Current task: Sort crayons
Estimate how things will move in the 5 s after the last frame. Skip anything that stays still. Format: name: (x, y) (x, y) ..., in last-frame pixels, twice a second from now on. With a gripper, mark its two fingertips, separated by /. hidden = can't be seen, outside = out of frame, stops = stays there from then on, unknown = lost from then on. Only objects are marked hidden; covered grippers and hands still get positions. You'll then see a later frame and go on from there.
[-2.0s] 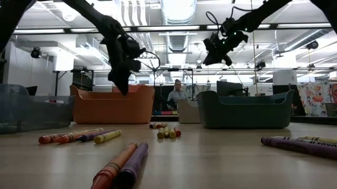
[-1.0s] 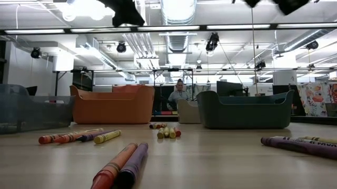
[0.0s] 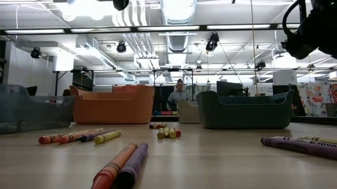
purple crayon: hidden hidden hidden hidden hidden (195, 1) (183, 2) (163, 4) (155, 3) (136, 22) (43, 65)
robot's left gripper: outside outside outside outside outside outside (157, 5)/outside (162, 14)/(164, 2) (162, 11)/(163, 8) (140, 31)/(140, 31) (29, 72)/(29, 71)
robot's right gripper: outside outside outside outside outside (213, 21)/(213, 21) (179, 4)/(179, 4) outside outside outside/(160, 2) (161, 5)/(162, 11)

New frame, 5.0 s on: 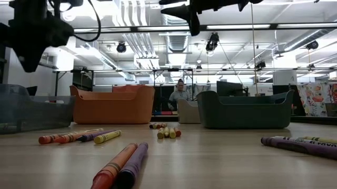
purple crayon: (43, 65) (27, 87) (21, 98) hidden hidden hidden hidden hidden hidden hidden hidden
robot's left gripper: (29, 72)/(29, 71) (5, 95)/(6, 95) (8, 98)/(11, 99) (81, 51)/(83, 50) outside outside (136, 4)/(137, 2) (136, 4)/(137, 2) (137, 3)/(138, 1) outside outside
robot's right gripper: (161, 5)/(162, 11) (160, 4)/(162, 11) (161, 4)/(162, 11) (193, 5)/(196, 13) (306, 17)/(311, 26) outside outside outside outside outside (214, 7)/(215, 8)

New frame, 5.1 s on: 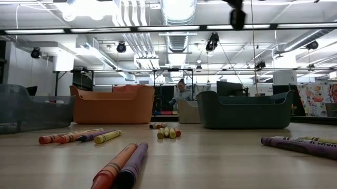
purple crayon: hidden hidden hidden hidden (57, 62) (37, 89) (33, 98) (33, 102) (33, 113) hidden hidden
robot's left gripper: outside outside outside (134, 4)/(134, 4) (44, 76)/(44, 76) (21, 104)/(21, 104) (18, 107)/(20, 107) (21, 106)/(22, 107) (19, 106)/(25, 107) (32, 94)/(46, 95) (113, 48)/(123, 39)
robot's right gripper: outside outside outside outside outside/(166, 5) (165, 2)/(167, 8) (166, 3)/(167, 9) (166, 4)/(168, 10) (167, 7)/(170, 14) (168, 6)/(170, 13) (180, 2)/(181, 8)

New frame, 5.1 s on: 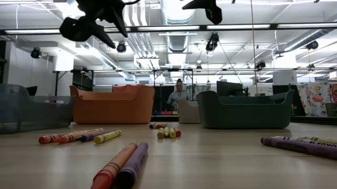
orange crayon: (57, 138) (57, 138) (57, 138) (57, 138) (56, 138) (54, 138) (52, 138) (51, 133) (48, 122) (45, 110) hidden
robot's left gripper: (115, 47)/(125, 37) (86, 79)/(98, 73) (75, 113)/(87, 112) (74, 122)/(85, 123) (70, 127)/(80, 129) (70, 124)/(81, 125) (67, 130)/(78, 132) (52, 131)/(63, 133) (59, 135)/(62, 136) (66, 119)/(66, 119) (143, 13)/(143, 13)
robot's right gripper: (181, 2)/(183, 8) outside/(182, 2) (185, 1)/(187, 7) (186, 2)/(187, 8) (186, 2)/(187, 8) (186, 2)/(187, 8) (186, 2)/(188, 8) (186, 2)/(188, 9) (183, 9)/(185, 15) (184, 8)/(186, 14) outside

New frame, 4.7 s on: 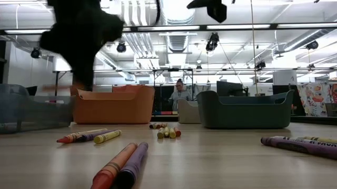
orange crayon: (64, 88) hidden hidden hidden hidden hidden (239, 88) (235, 101) hidden hidden hidden
robot's left gripper: (90, 84)/(90, 84) outside outside outside outside outside outside outside (136, 3)/outside (136, 14)/(138, 10) (151, 45)/(156, 40)
robot's right gripper: (186, 1)/(188, 7) outside outside outside outside (216, 53)/(216, 53) (246, 96)/(246, 96) (238, 104)/(238, 104) (247, 111)/(246, 111) (244, 97)/(243, 97) (232, 48)/(234, 51)

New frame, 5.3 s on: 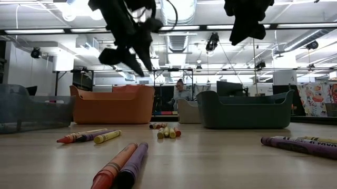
purple crayon: (154, 126) (154, 126) (154, 126) (152, 126) (146, 125) (137, 125) (138, 89) (150, 35) hidden hidden hidden
robot's left gripper: (144, 76)/(150, 72) (144, 106)/(151, 103) (148, 114)/(155, 113) (148, 116)/(155, 115) (146, 123)/(153, 123) (139, 128)/(140, 128) (138, 96)/(138, 96) outside outside outside outside
robot's right gripper: (232, 41)/(233, 44) (230, 48)/(231, 50) (230, 49)/(231, 51) (230, 49)/(231, 51) (230, 49)/(231, 51) (230, 48)/(231, 51) (227, 43)/(228, 46) (196, 3)/(196, 7) outside outside outside

